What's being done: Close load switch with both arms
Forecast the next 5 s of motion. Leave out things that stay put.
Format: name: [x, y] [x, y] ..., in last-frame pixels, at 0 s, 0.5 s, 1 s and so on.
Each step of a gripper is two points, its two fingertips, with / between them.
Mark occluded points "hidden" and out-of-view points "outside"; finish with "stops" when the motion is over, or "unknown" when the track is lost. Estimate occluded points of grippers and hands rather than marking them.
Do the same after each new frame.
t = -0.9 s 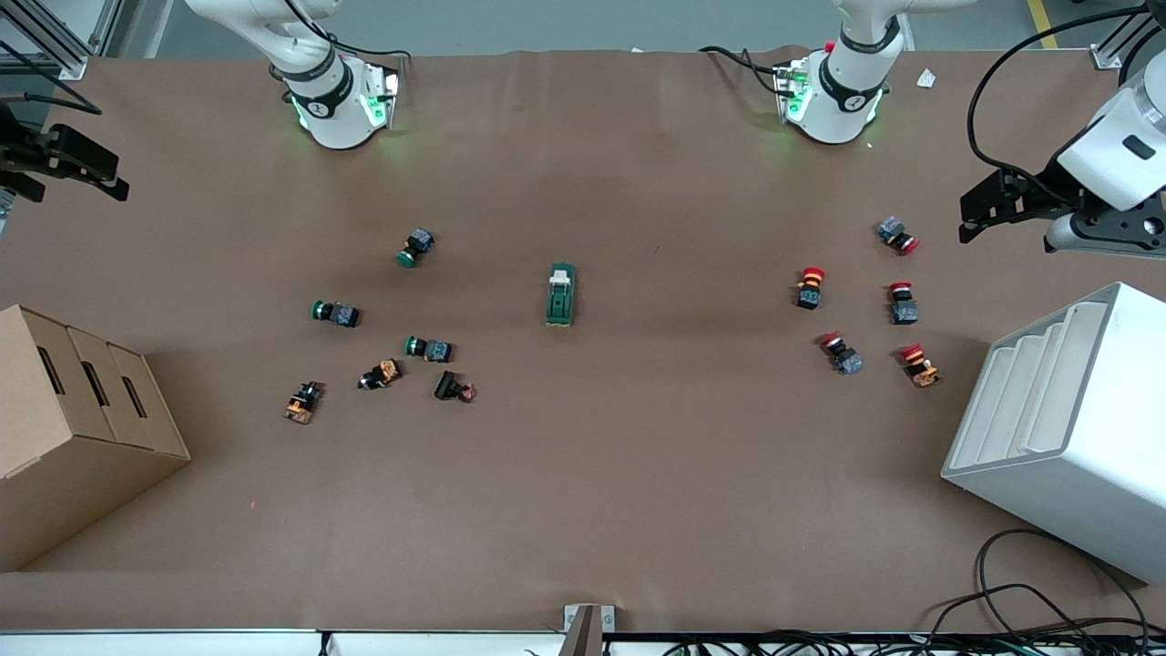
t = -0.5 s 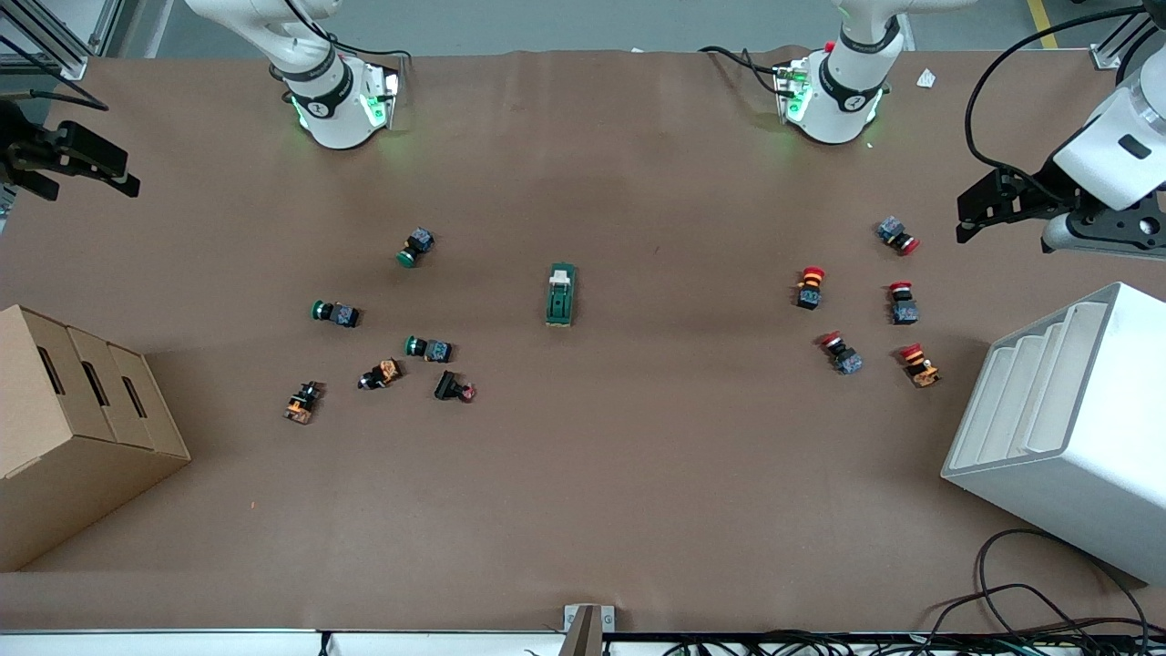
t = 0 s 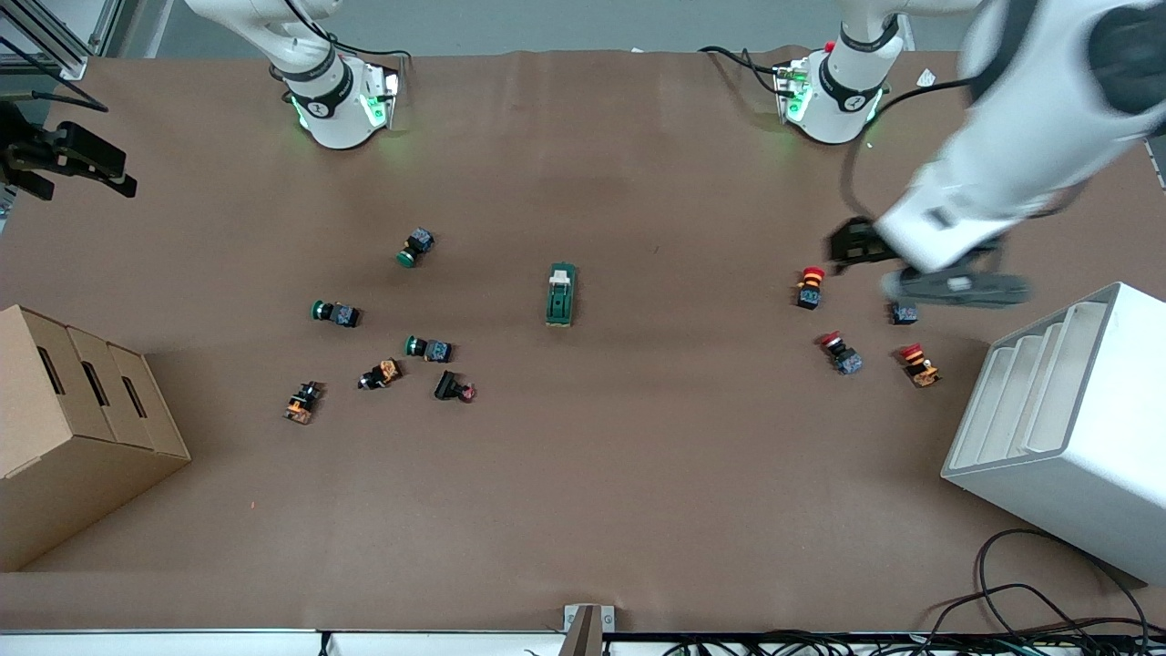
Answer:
robot's left gripper: [840, 270]/[912, 276] [636, 270]/[695, 265] [553, 265]/[603, 255] [538, 263]/[583, 256] [543, 269]/[586, 268] stops
robot's right gripper: [55, 193]/[132, 190] [54, 195]/[132, 193] [88, 252]/[159, 251] [197, 246]/[258, 263] [368, 248]/[415, 276] [466, 258]/[505, 288] [516, 259]/[550, 290] [536, 267]/[568, 296] [551, 270]/[583, 297] stops

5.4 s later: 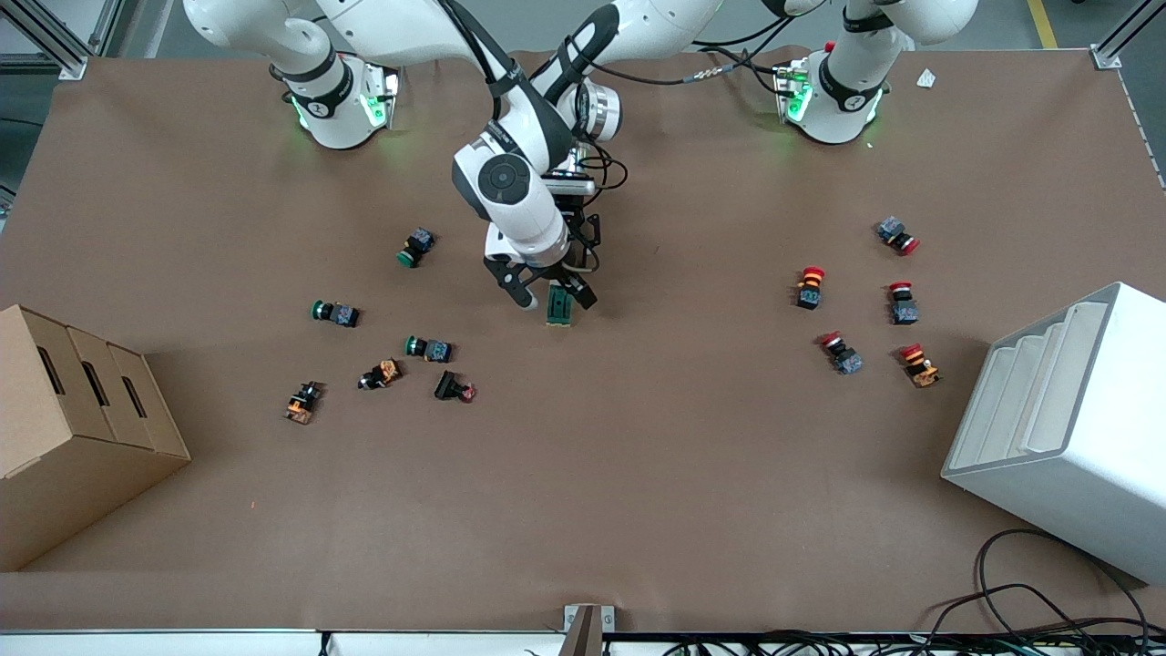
white load switch lever: [559, 282] [557, 296] hidden hidden hidden hidden [557, 315] stops
robot's left gripper: [540, 265]/[583, 268] [540, 265]/[583, 268] [540, 266]/[583, 268] [540, 266]/[583, 268] [540, 266]/[583, 268] [540, 266]/[583, 268] [543, 270]/[588, 263] [531, 266]/[583, 253] [648, 286]/[717, 275] [853, 294]/[937, 295] [961, 232]/[1044, 241]
robot's right gripper: [558, 273]/[587, 304] [559, 289]/[587, 321] [559, 304]/[587, 336] [553, 320]/[581, 351] [554, 323]/[582, 354] [526, 336]/[559, 368] [390, 342]/[439, 361] [223, 343]/[283, 348] [121, 306]/[187, 309] [86, 291]/[156, 292] [78, 252]/[152, 250]

